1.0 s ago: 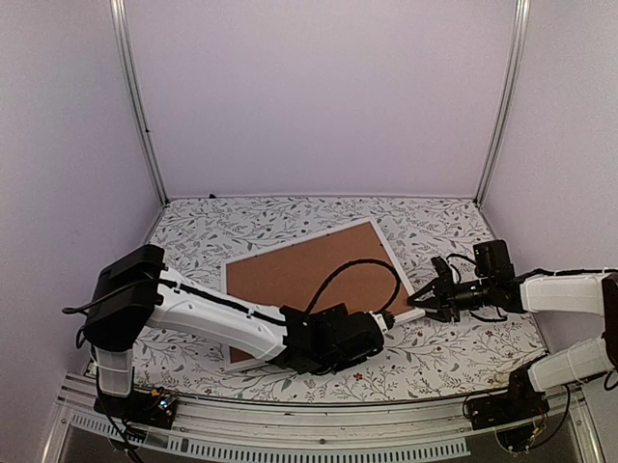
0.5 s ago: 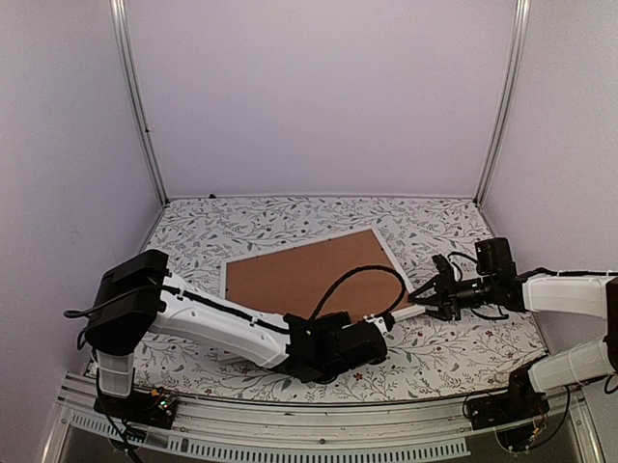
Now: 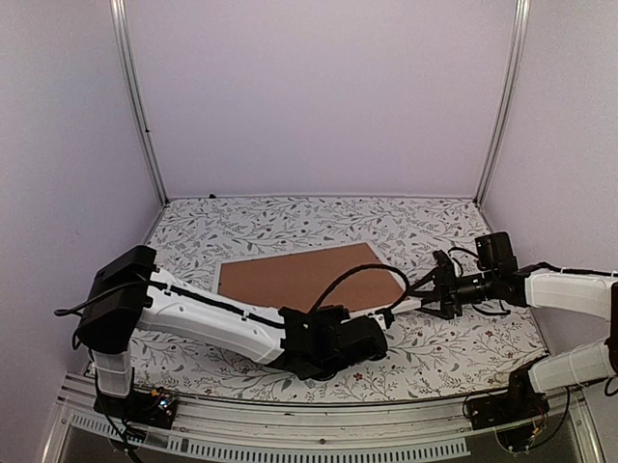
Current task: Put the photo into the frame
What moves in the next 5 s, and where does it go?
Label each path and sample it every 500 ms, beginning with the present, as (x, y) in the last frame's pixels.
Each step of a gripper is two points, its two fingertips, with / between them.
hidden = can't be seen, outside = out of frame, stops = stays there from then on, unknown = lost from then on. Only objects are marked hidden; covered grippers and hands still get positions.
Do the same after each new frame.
white picture frame with sunset photo: (304, 285) (299, 268) (287, 237) (273, 215) (289, 238) (306, 261) (323, 285) (327, 295) (327, 301) stops
robot's left gripper: (337, 309)/(340, 318) (339, 266)/(342, 275) (330, 174)/(336, 180) (272, 146)/(278, 146) (277, 166)/(280, 163) (287, 204)/(289, 200) (290, 233)/(292, 229) (291, 250)/(299, 237) (267, 247)/(285, 233) (246, 258)/(272, 254) (236, 333)/(266, 333)
robot's right gripper: (408, 292)/(415, 307) (436, 230)/(448, 246) (441, 221)/(454, 236) (440, 223)/(453, 237) (437, 235)/(449, 249) (436, 234)/(449, 249) (433, 251)/(446, 266) (431, 259)/(444, 274) (433, 266)/(450, 280) (429, 252)/(450, 267) (403, 230)/(426, 241)

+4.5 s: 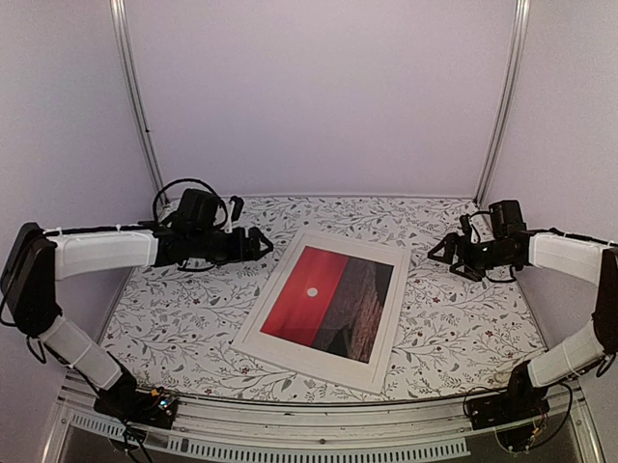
robot's left gripper: (246, 252)/(272, 247) (235, 330)/(265, 330) (238, 344)/(269, 343) (231, 351)/(261, 351) (235, 356)/(266, 356) (238, 328)/(267, 323) (240, 278)/(268, 272) (248, 260)/(275, 256) (225, 234)/(257, 233) (179, 214)/(214, 210) (145, 213)/(181, 212)
robot's right gripper: (430, 255)/(451, 269) (405, 230)/(428, 241) (386, 237)/(408, 244) (385, 238)/(406, 245) (384, 242)/(403, 248) (394, 257)/(414, 262) (399, 280)/(423, 285) (393, 313)/(419, 320) (402, 290)/(436, 296) (427, 245)/(464, 247) (444, 236)/(480, 237)

